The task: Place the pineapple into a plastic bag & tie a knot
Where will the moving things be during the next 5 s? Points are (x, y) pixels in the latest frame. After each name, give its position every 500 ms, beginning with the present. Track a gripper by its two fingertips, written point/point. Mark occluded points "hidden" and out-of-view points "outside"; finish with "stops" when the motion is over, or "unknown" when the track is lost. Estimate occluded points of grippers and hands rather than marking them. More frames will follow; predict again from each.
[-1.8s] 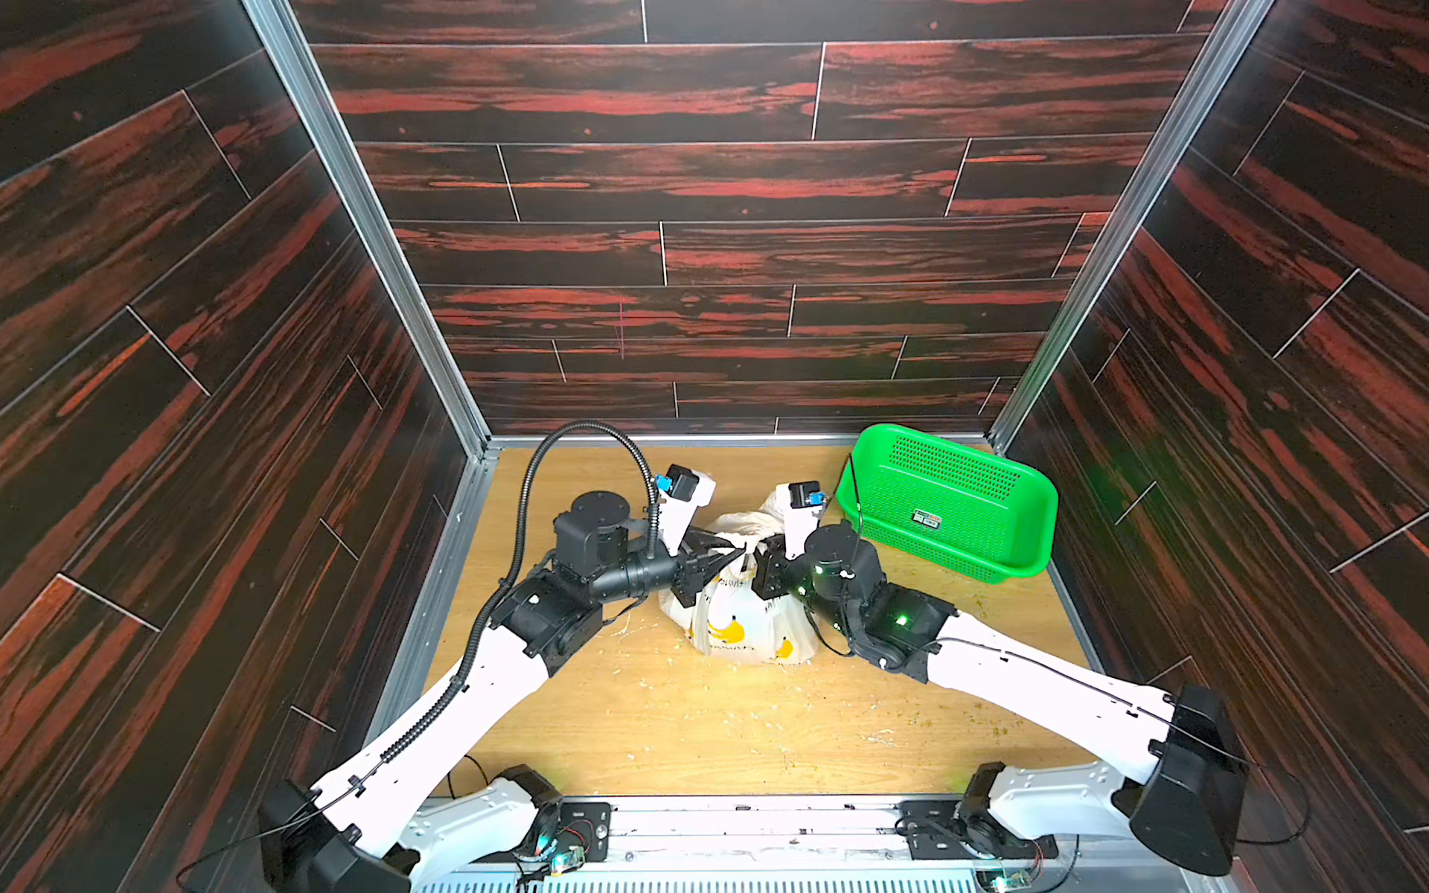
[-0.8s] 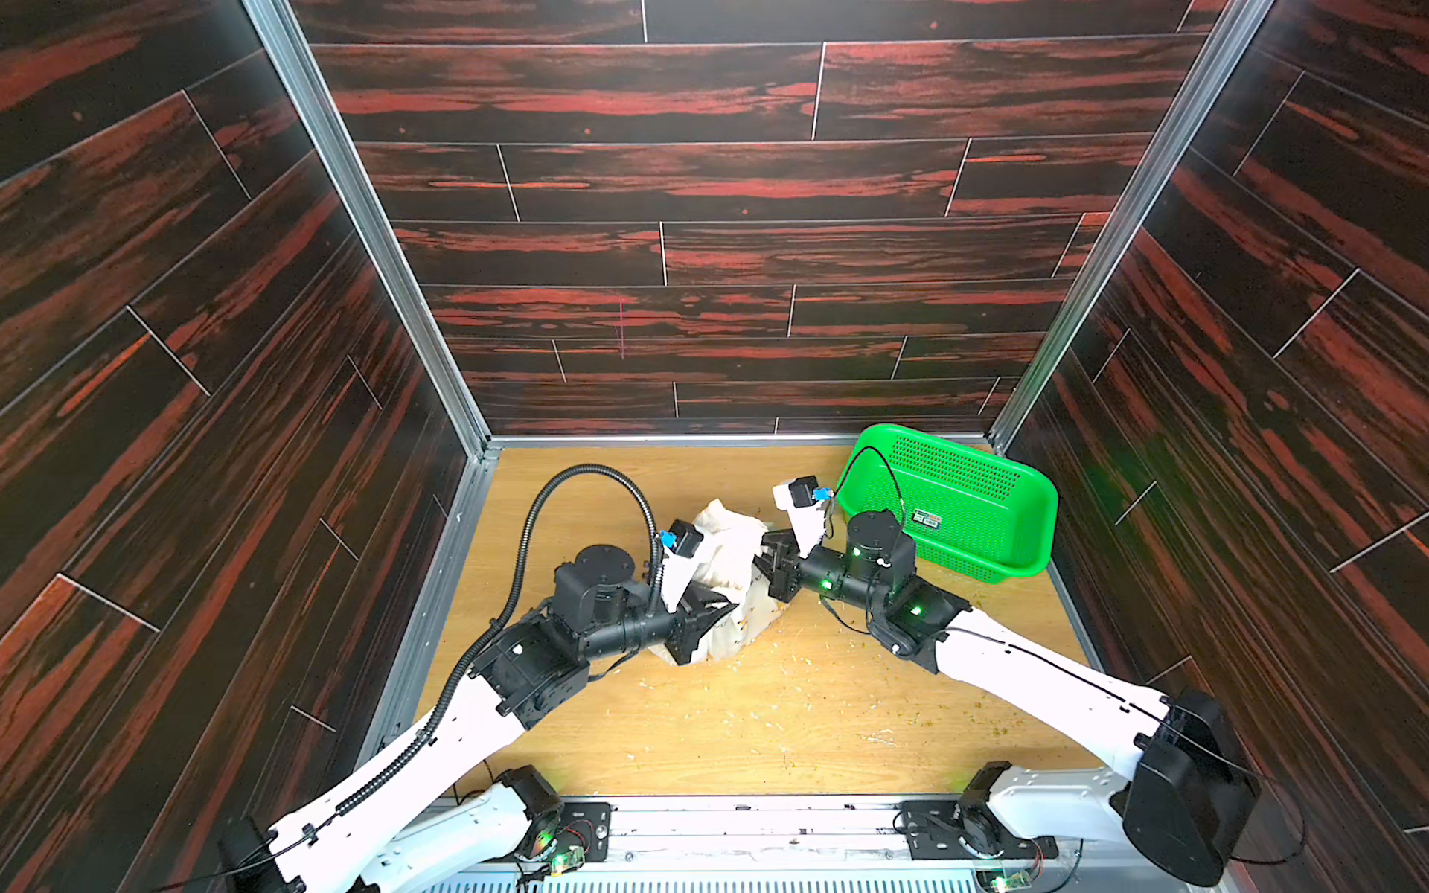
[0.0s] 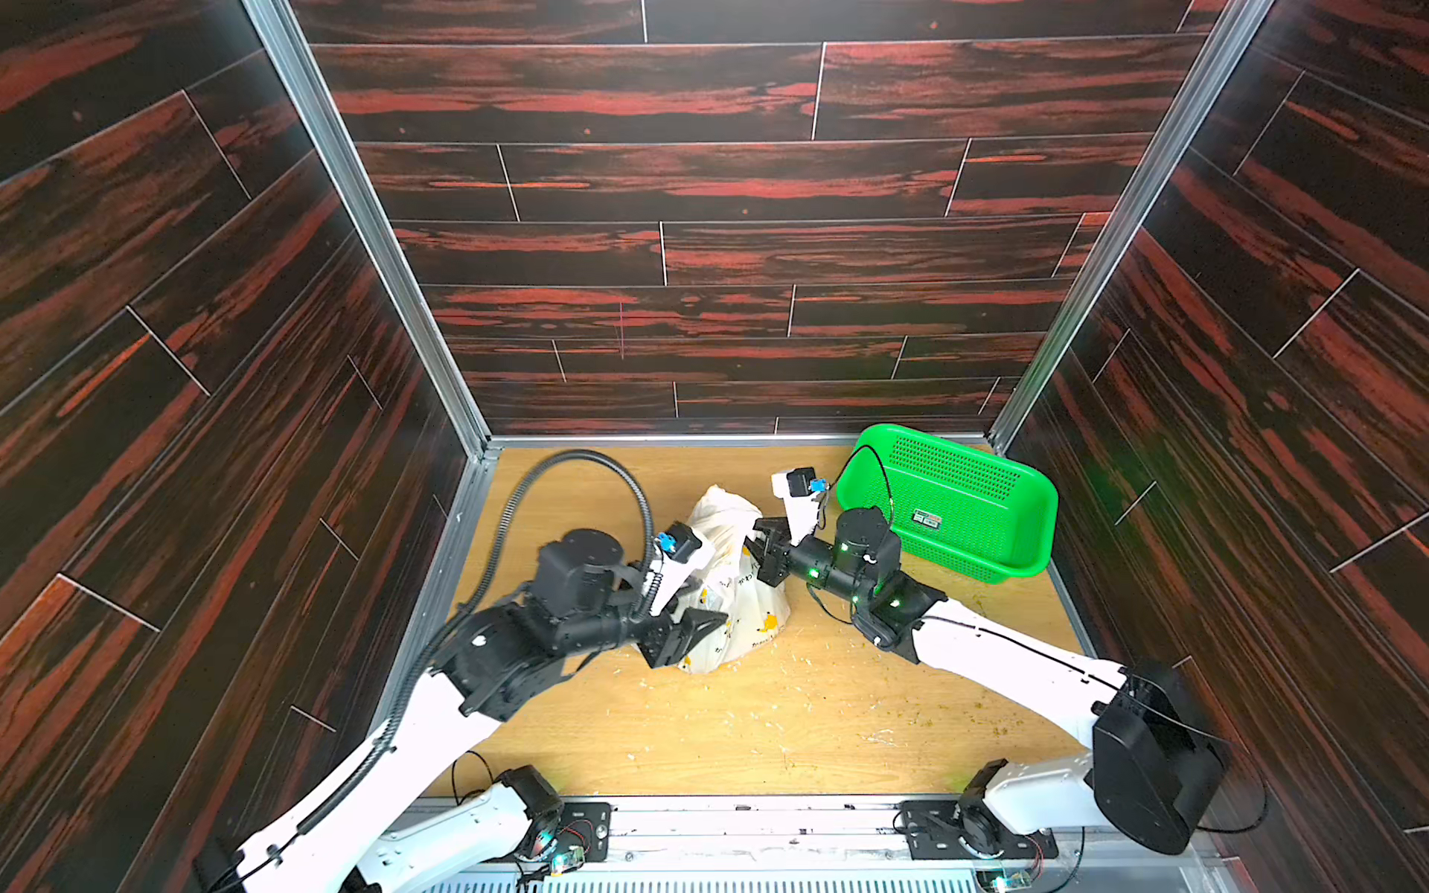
robot's left gripper: (703, 587)/(726, 619) (700, 513)/(747, 564) (699, 512)/(742, 545) (708, 522)/(732, 538) (718, 529)/(719, 529) (717, 532)/(717, 533) stops
robot's right gripper: (733, 524)/(733, 523) (728, 526)/(728, 526) (723, 528)/(724, 527) (718, 528)/(719, 528) (717, 537)/(725, 531) (749, 539)/(762, 529) (736, 549)/(741, 546) (714, 533)/(718, 532) (730, 540)/(745, 535) (769, 499)/(790, 515) (736, 516)/(747, 561)

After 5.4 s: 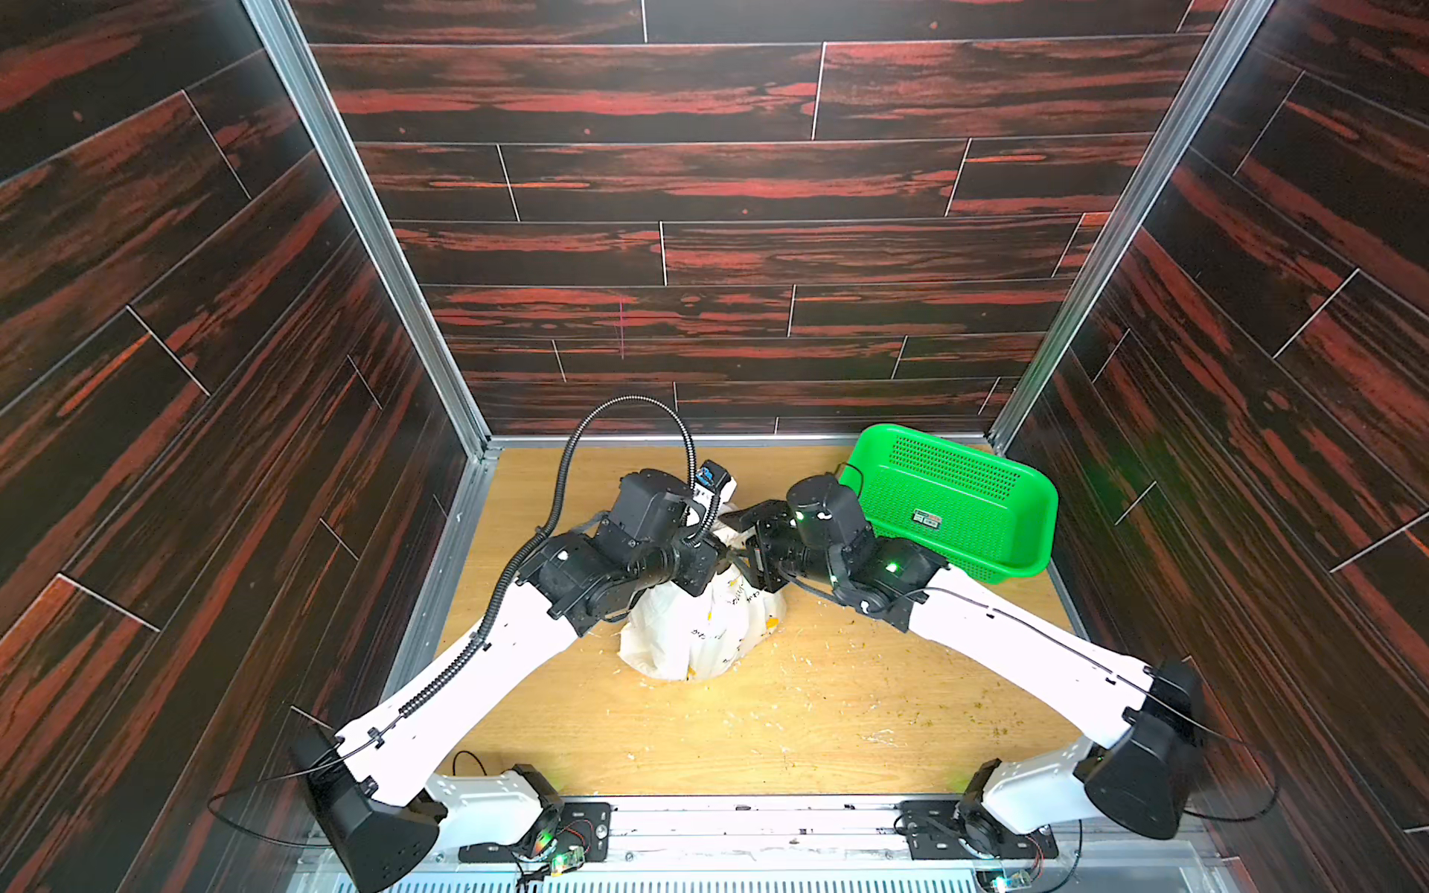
robot's left gripper: (716, 541)/(716, 542) (716, 542)/(716, 542) (716, 547)/(717, 548) (668, 542)/(700, 572) (664, 539)/(691, 569) (694, 556)/(706, 570) (704, 577)/(704, 578) (686, 565)/(703, 588) (677, 516)/(694, 543) (692, 537)/(696, 547) (694, 549)/(695, 550)
robot's right gripper: (722, 518)/(729, 552) (720, 516)/(724, 538) (714, 520)/(715, 525) stops

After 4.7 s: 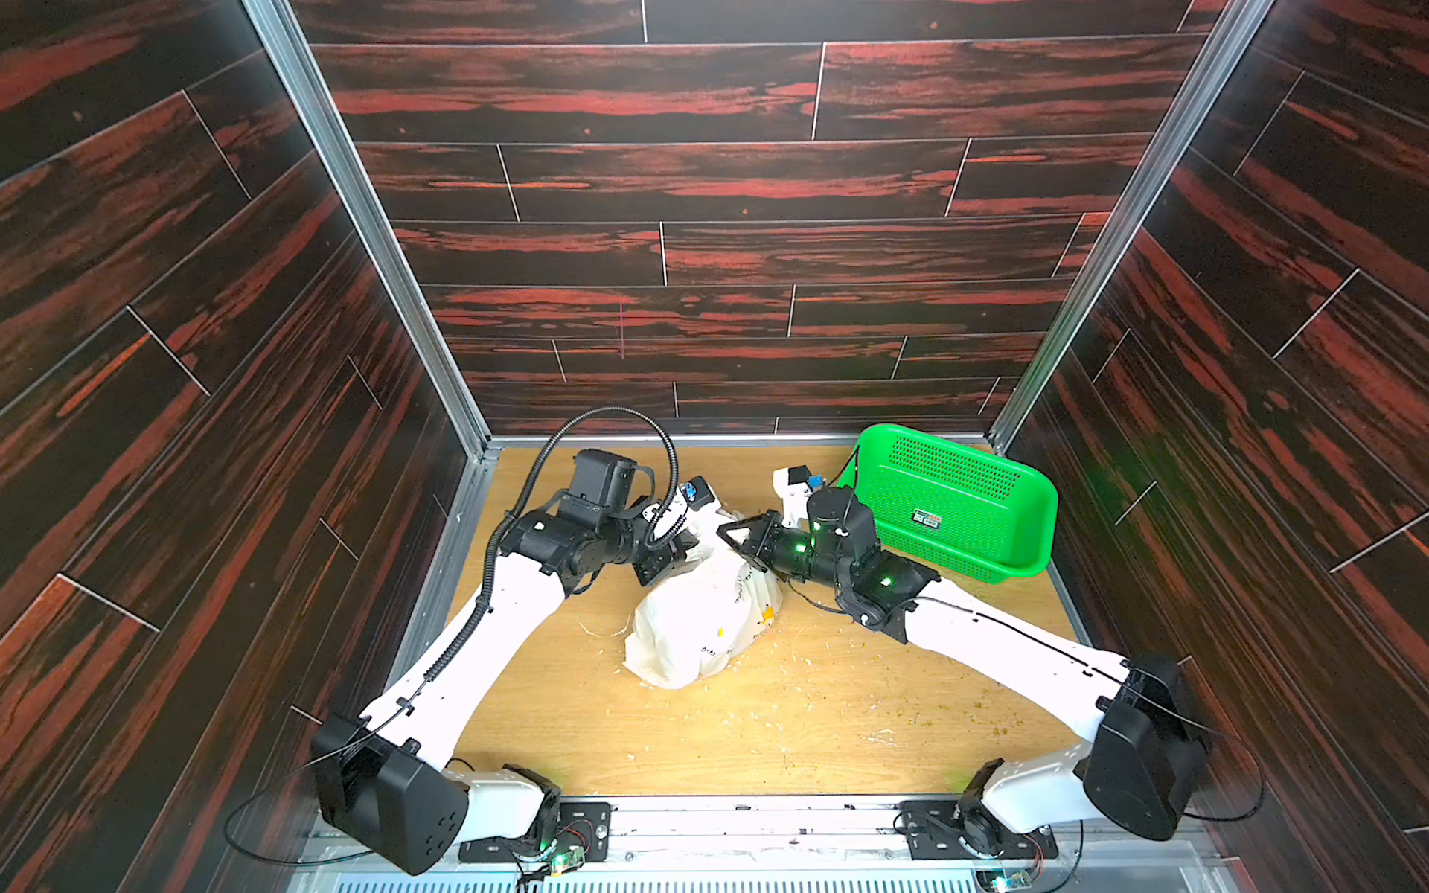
white plastic bag with yellow prints: (703, 601) (701, 603) (700, 604) (696, 612) (695, 625) (703, 630) stops
robot's left gripper: (695, 543)/(696, 544) (691, 555)/(692, 555) (691, 557)/(691, 557) (695, 573)/(695, 574) (701, 591)/(704, 600) (654, 520)/(671, 534) (681, 549)/(689, 554) (696, 565)/(706, 579) (704, 576)/(704, 578) (712, 589)/(712, 589) (710, 591)/(710, 592)
robot's right gripper: (718, 529)/(719, 530) (715, 517)/(722, 524) (712, 516)/(716, 521) (700, 522)/(701, 523) (695, 539)/(695, 539) (709, 549)/(709, 549) (709, 553)/(709, 553) (708, 551)/(709, 552) (705, 542)/(708, 544) (703, 546)/(706, 548) (701, 559)/(701, 560)

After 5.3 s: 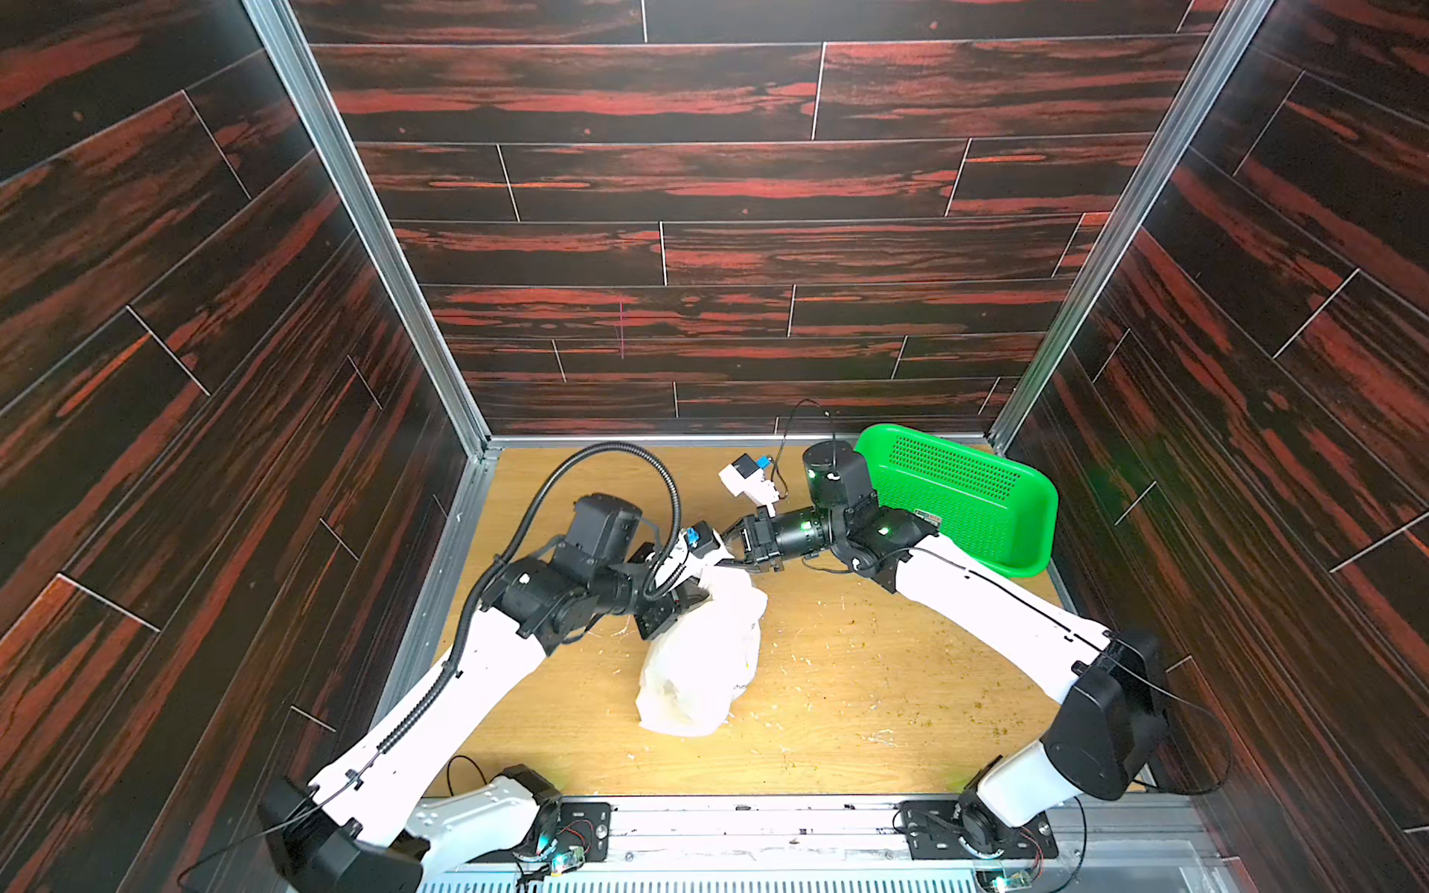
robot's left gripper: (704, 593)/(706, 598) (691, 584)/(696, 593) (705, 570)/(706, 570) (705, 579)/(705, 579) (688, 565)/(697, 568) (696, 569)/(714, 577) (712, 572)/(712, 572) (694, 573)/(695, 573) stops
robot's right gripper: (698, 559)/(698, 559) (706, 555)/(706, 556) (709, 558)/(709, 558) (708, 558)/(708, 558) (708, 559)/(708, 559) (705, 562)/(705, 563) (704, 561)/(704, 561) (705, 561)/(709, 565) (735, 562)/(750, 562) (732, 637)/(745, 604) (722, 621)/(730, 601)

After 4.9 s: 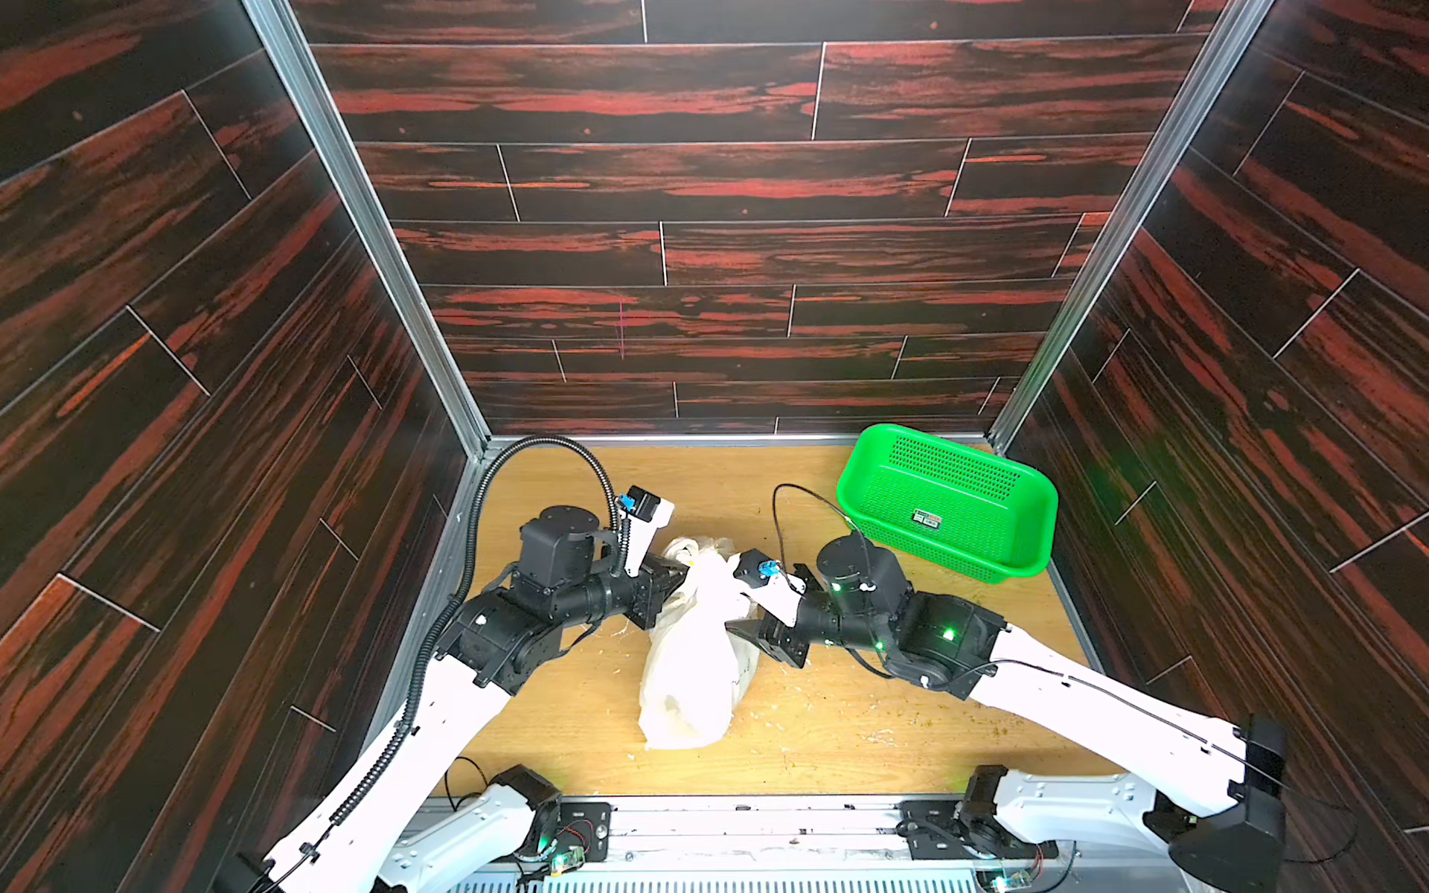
robot's left gripper: (690, 571)/(690, 571) (678, 564)/(679, 565) (652, 563)/(652, 563) (647, 571)/(647, 572) (643, 574)/(643, 574) (643, 574)/(643, 574) (633, 559)/(634, 560) (622, 598)/(622, 599) (612, 615)/(612, 616) (603, 605)/(603, 605) (603, 597)/(603, 598)
robot's right gripper: (723, 626)/(736, 594) (732, 605)/(732, 603) (746, 604)/(747, 603) (755, 586)/(758, 583) (737, 588)/(751, 571) (740, 573)/(741, 571) (745, 561)/(746, 560) (797, 581)/(797, 580) (807, 597)/(808, 596) (805, 590)/(806, 590) (809, 583)/(810, 582)

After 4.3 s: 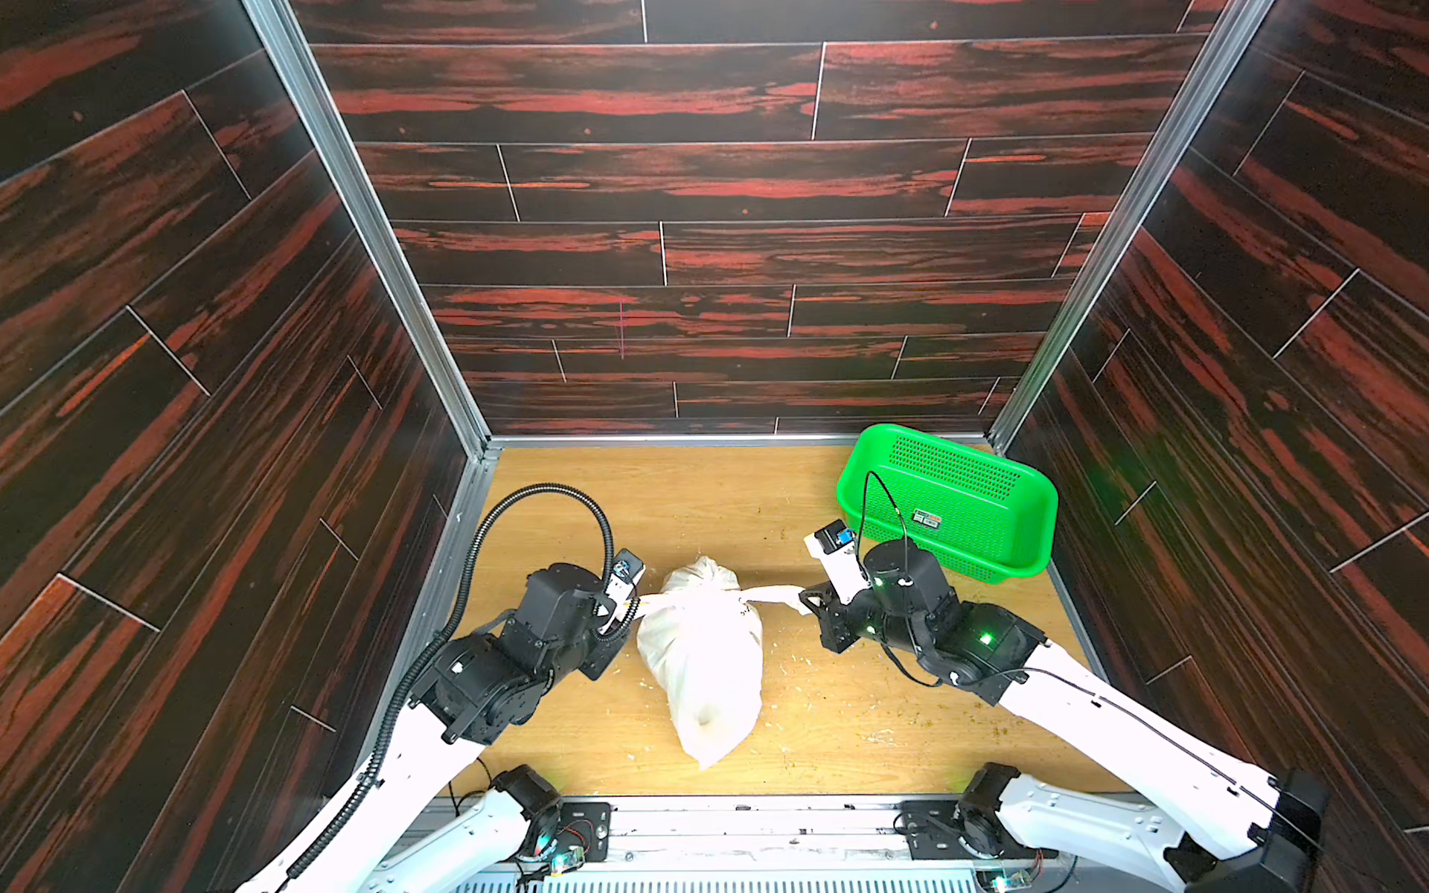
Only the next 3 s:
robot's left gripper: (605, 610)/(606, 611) (602, 590)/(602, 590) (606, 611)/(614, 619) (531, 551)/(603, 577) (473, 628)/(533, 605) (504, 587)/(557, 569) (508, 574)/(560, 557)
robot's right gripper: (805, 596)/(806, 596) (809, 575)/(810, 574) (811, 583)/(824, 576) (841, 546)/(886, 530) (940, 569)/(989, 581) (937, 564)/(983, 573) (936, 553)/(982, 560)

